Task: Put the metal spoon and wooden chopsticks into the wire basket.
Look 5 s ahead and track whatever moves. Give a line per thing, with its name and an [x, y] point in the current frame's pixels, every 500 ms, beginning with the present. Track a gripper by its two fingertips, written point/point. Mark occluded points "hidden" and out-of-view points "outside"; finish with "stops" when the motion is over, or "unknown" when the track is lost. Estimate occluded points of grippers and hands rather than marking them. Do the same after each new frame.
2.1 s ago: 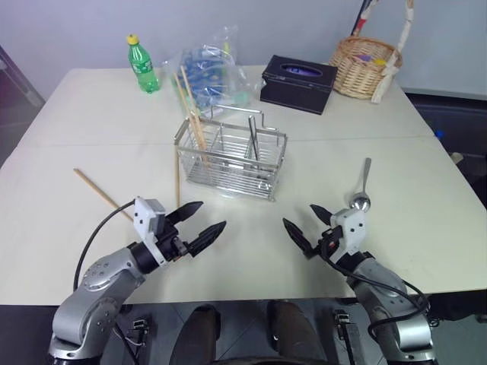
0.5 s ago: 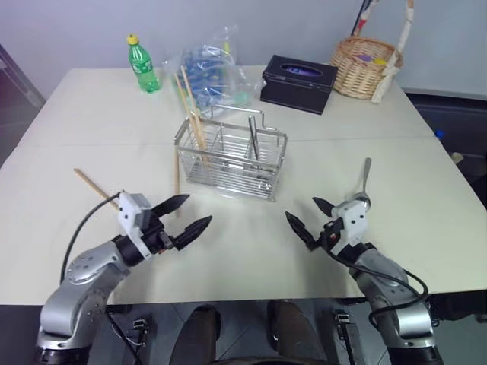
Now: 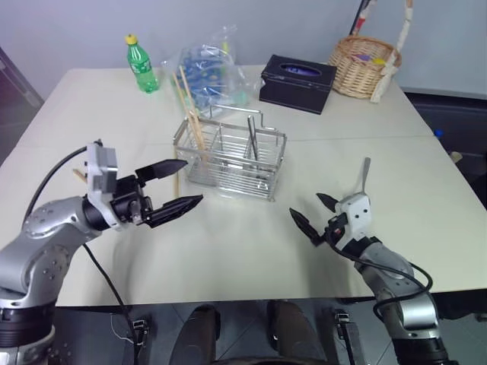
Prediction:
metal spoon: [363, 187] [363, 187] [363, 187] [362, 187] [357, 186] [355, 184] [364, 147] [324, 96] [269, 61] [256, 74] [263, 88]
left gripper: [188, 162]/[203, 196] [201, 168]/[208, 205] [207, 178]/[214, 216] [212, 187]/[220, 225] [215, 192]/[225, 231] [212, 187]/[222, 226] [205, 182]/[219, 217] [188, 174]/[204, 207] [172, 168]/[192, 198] stops
right gripper: [289, 208]/[316, 193] [298, 198]/[326, 182] [330, 182]/[358, 167] [350, 177]/[376, 163] [340, 175]/[363, 162] [347, 174]/[354, 172] [359, 140]/[365, 138] [321, 86]/[326, 84] [268, 48]/[273, 47] [252, 68]/[258, 67] [258, 80]/[263, 79]

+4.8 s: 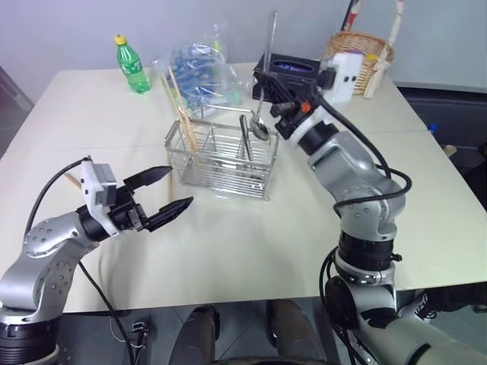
metal spoon: [264, 81] [263, 98] [265, 149] [267, 150] stops
left gripper: [173, 167]/[193, 197] [174, 166]/[193, 195] [171, 164]/[193, 193] [157, 165]/[182, 182] [143, 166]/[172, 172] [138, 163]/[168, 164] [144, 160]/[171, 160] [150, 156]/[174, 157] [156, 162]/[174, 163] [161, 168]/[173, 169] [165, 174]/[171, 175]
right gripper: [258, 74]/[263, 73] [257, 90]/[263, 89] [246, 97]/[280, 94] [269, 146]/[296, 127] [293, 195]/[312, 161] [300, 219]/[316, 177] [294, 218]/[311, 178] [288, 217]/[305, 178] [289, 214]/[306, 175] stops

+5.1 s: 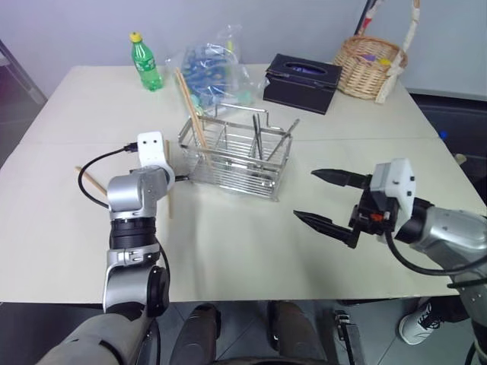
wooden chopstick: [169, 179] [144, 179] [129, 97] [143, 53] [183, 61] [199, 75] [205, 112] [205, 120] stops
left gripper: [164, 174]/[170, 175] [140, 170]/[146, 170] [126, 91]/[132, 92] [136, 15]/[141, 16] [180, 36]/[184, 36] [196, 56]/[201, 57] [196, 71]/[218, 75] [147, 86]/[173, 87] [67, 109]/[94, 106] [80, 169]/[107, 158] [87, 190]/[111, 179]
right gripper: [293, 211]/[310, 172] [304, 211]/[321, 171] [307, 207]/[325, 169] [302, 207]/[321, 170] [294, 207]/[315, 170] [294, 205]/[316, 170] [294, 203]/[316, 168] [291, 213]/[309, 174] [285, 231]/[297, 187] [285, 229]/[295, 186] [288, 224]/[299, 181]

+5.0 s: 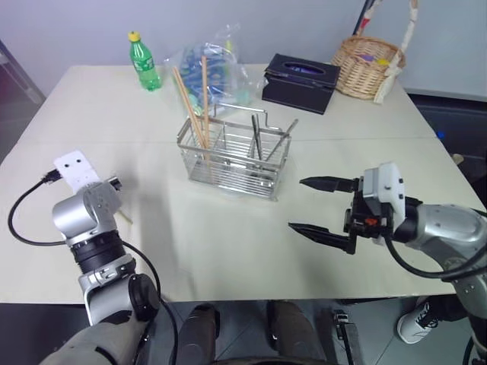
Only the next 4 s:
wooden chopstick: [102, 196] [98, 199] [94, 200] [98, 181] [137, 109] [176, 36] [200, 60] [208, 71] [212, 102]
left gripper: [87, 190]/[111, 179] [87, 192]/[103, 186] [85, 194]/[95, 190] [90, 173]/[95, 172] [133, 99]/[138, 99] [176, 25]/[180, 26] [199, 55]/[204, 56] [205, 79]/[210, 80] [197, 83]/[214, 89]
right gripper: [288, 224]/[299, 181] [290, 216]/[303, 175] [294, 207]/[309, 168] [300, 199]/[318, 163] [306, 196]/[328, 166] [313, 194]/[338, 168] [316, 188]/[342, 165] [316, 183]/[342, 160] [315, 183]/[340, 160]

